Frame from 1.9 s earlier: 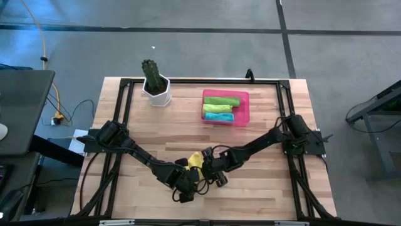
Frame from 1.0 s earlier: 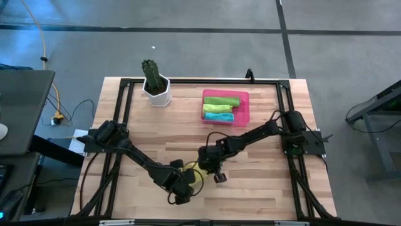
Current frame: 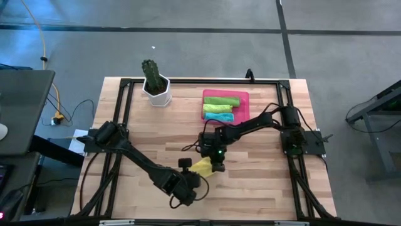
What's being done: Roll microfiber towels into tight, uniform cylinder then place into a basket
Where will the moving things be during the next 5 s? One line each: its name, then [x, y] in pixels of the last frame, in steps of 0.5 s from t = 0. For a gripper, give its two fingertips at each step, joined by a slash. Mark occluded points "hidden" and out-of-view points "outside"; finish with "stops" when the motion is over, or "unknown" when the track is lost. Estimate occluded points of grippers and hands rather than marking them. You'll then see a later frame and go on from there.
robot's left gripper: [198, 178]/[198, 180] [193, 179]/[193, 180] [192, 181]/[192, 182] [192, 182]/[192, 183] [192, 181]/[192, 183] [189, 183]/[189, 185] [189, 182]/[189, 183] [198, 179]/[198, 180] [195, 179]/[195, 180] stops
robot's right gripper: [213, 172]/[213, 172] [213, 172]/[213, 172] [216, 169]/[213, 164] [215, 174]/[212, 168] [213, 174]/[211, 169] [214, 176]/[213, 175] [215, 173]/[215, 173] [215, 173]/[215, 172] [216, 174]/[215, 173] [219, 166]/[217, 161] [220, 176]/[217, 171]

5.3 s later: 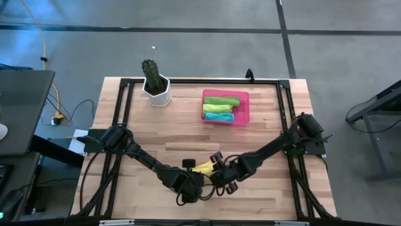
yellow microfiber towel: [204, 169] [203, 168] [203, 167] [202, 167] [204, 161] [208, 149] [213, 119] [218, 100] [217, 105] stops
robot's left gripper: [194, 181]/[194, 182] [194, 181]/[194, 183] [194, 182]/[194, 183] [193, 187]/[193, 188] [185, 189]/[185, 191] [177, 193]/[177, 195] [176, 184]/[176, 185] [177, 179]/[176, 180] stops
robot's right gripper: [216, 177]/[213, 172] [211, 174]/[209, 168] [210, 175]/[206, 165] [208, 171]/[206, 164] [208, 169]/[208, 169] [214, 158]/[214, 158] [219, 115]/[220, 115] [226, 97]/[226, 97] [221, 106]/[221, 106] [222, 108]/[222, 108] [222, 106]/[222, 104]

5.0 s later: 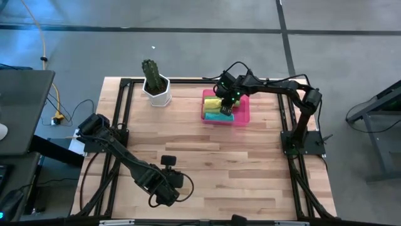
robot's left gripper: [175, 178]/[175, 179] [175, 178]/[175, 179] [175, 178]/[175, 180] [174, 181]/[174, 182] [173, 182]/[173, 183] [171, 178]/[170, 179] [157, 156]/[156, 157] [141, 138]/[141, 140] [144, 138]/[144, 139] [154, 149]/[154, 150] [161, 148]/[161, 149]
robot's right gripper: [222, 106]/[222, 104] [222, 107]/[224, 100] [224, 107]/[226, 100] [216, 109]/[217, 102] [215, 112]/[217, 106] [220, 109]/[222, 102] [232, 122]/[233, 113] [239, 145]/[239, 138] [244, 144]/[243, 137] stops

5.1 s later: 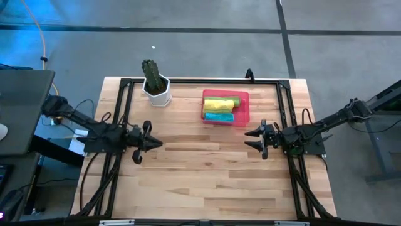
robot's left gripper: [163, 145]/[162, 146] [166, 127]/[166, 128] [162, 107]/[162, 108] [163, 111]/[163, 112] [158, 104]/[158, 105] [153, 100]/[154, 101] stops
robot's right gripper: [244, 142]/[244, 135] [244, 143]/[244, 136] [244, 143]/[245, 136] [245, 143]/[245, 136] [249, 127]/[250, 121] [254, 110]/[257, 106] stops

